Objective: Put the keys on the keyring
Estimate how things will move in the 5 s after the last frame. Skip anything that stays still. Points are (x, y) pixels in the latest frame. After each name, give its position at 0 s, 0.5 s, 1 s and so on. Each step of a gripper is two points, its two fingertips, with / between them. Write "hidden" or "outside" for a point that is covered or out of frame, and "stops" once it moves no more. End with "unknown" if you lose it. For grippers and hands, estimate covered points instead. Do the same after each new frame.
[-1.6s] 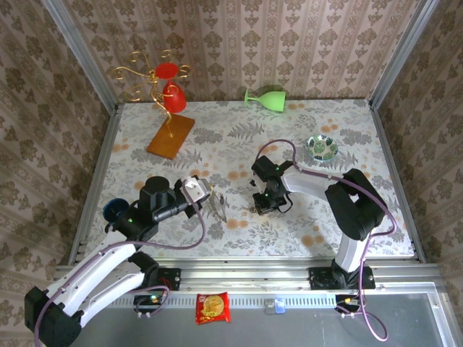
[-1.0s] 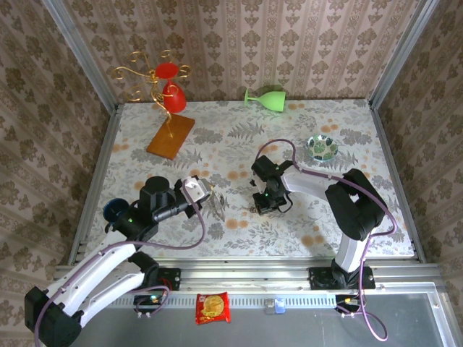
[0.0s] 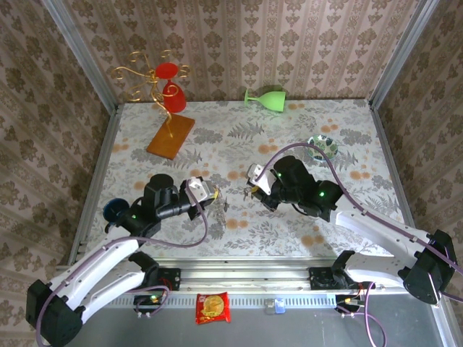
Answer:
black-headed key: (247, 193) (240, 197) (232, 200) hidden (231, 202) stops
robot's right gripper: (252, 189)/(253, 189) (244, 194)/(244, 194) (243, 190)/(243, 189) (231, 194)/(231, 193) (232, 187)/(232, 187) (241, 184)/(241, 183) (234, 194)/(234, 194) stops

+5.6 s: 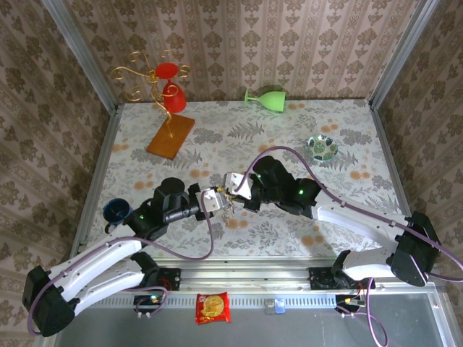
robot's left gripper: (225, 193)/(225, 194) (224, 195)/(225, 195) (225, 200)/(225, 200) (219, 194)/(219, 194) (219, 190)/(219, 190) (219, 191)/(219, 192) (222, 195)/(222, 195) (222, 196)/(223, 196) (214, 192)/(218, 200) (219, 196)/(221, 203) (221, 199)/(222, 201)
robot's right gripper: (231, 193)/(231, 192) (231, 192)/(231, 192) (233, 188)/(233, 187) (244, 187)/(245, 187) (248, 206)/(249, 204) (248, 197)/(251, 191) (230, 198)/(230, 191) (225, 199)/(225, 198) stops

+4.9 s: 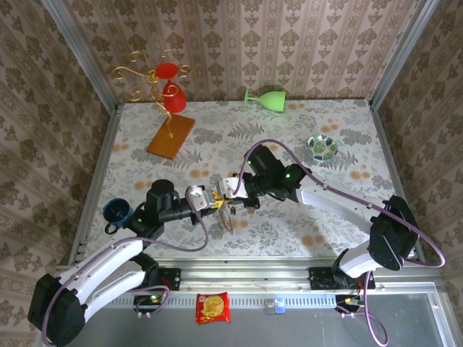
robot's right gripper: (224, 200)/(224, 199) (230, 199)/(230, 191) (243, 189)/(246, 184) (255, 199)/(261, 197) (253, 205)/(261, 203) (254, 206)/(262, 204) (257, 200)/(258, 200) (257, 206)/(258, 206) (253, 209)/(253, 209) (253, 216)/(253, 216) (251, 218)/(252, 217)

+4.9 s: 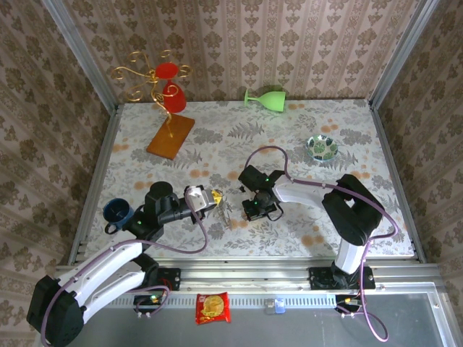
red-headed key: (249, 217) (250, 218) (252, 220) (252, 220) (252, 220) (253, 217) (249, 211) (242, 204) (240, 196) (239, 206) (234, 207)
robot's right gripper: (251, 217)/(252, 217) (252, 220)/(255, 219) (252, 222)/(255, 221) (251, 222)/(254, 221) (251, 222)/(254, 221) (253, 217)/(254, 217) (253, 203)/(253, 202) (244, 198)/(244, 197) (248, 192)/(248, 192) (240, 204)/(240, 203) (233, 205)/(233, 205)

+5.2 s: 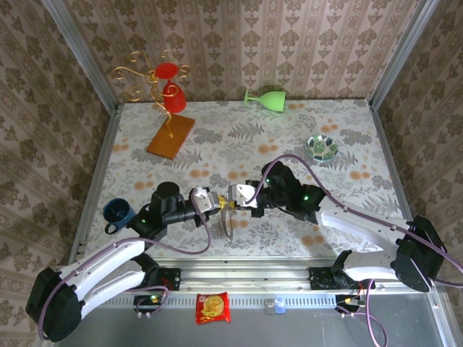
large metal keyring: (227, 221) (229, 216) (226, 215) (226, 215) stops
robot's right gripper: (230, 203)/(230, 202) (230, 197)/(230, 197) (230, 198)/(230, 197) (228, 196)/(228, 196) (230, 199)/(233, 192) (230, 200)/(234, 190) (224, 197)/(231, 190) (224, 196)/(230, 191) (232, 197)/(236, 193) (232, 197)/(236, 189) (229, 197)/(230, 192)

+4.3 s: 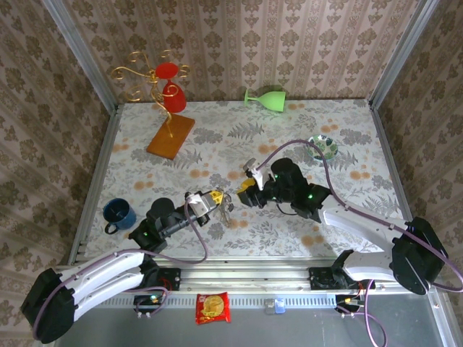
large metal keyring: (225, 211) (225, 211) (225, 212) (225, 212) (224, 212) (224, 212) (224, 212) (224, 212) (227, 211) (238, 215) (238, 215)
black-headed key: (231, 207) (231, 208) (230, 209) (230, 210) (229, 210) (228, 210) (229, 210) (229, 210) (238, 209) (253, 211) (253, 212)
red-headed key: (228, 200) (228, 201) (228, 201) (228, 202) (227, 202) (226, 203) (226, 203) (226, 204) (235, 204) (260, 208) (260, 208)
robot's left gripper: (221, 195)/(222, 195) (222, 194)/(222, 195) (222, 195)/(223, 195) (222, 195)/(223, 196) (223, 195)/(223, 195) (223, 195)/(223, 195) (223, 195)/(223, 195) (219, 193)/(222, 198) (218, 193)/(221, 199) (214, 190)/(219, 198) (240, 202)/(245, 213)
robot's right gripper: (236, 193)/(241, 186) (230, 199)/(232, 193) (228, 194)/(229, 192) (228, 195)/(228, 194) (230, 193)/(231, 187) (227, 197)/(227, 191) (224, 197)/(224, 193) (225, 195)/(225, 194) (225, 195)/(225, 194) (242, 187)/(244, 182) (269, 190)/(277, 190)

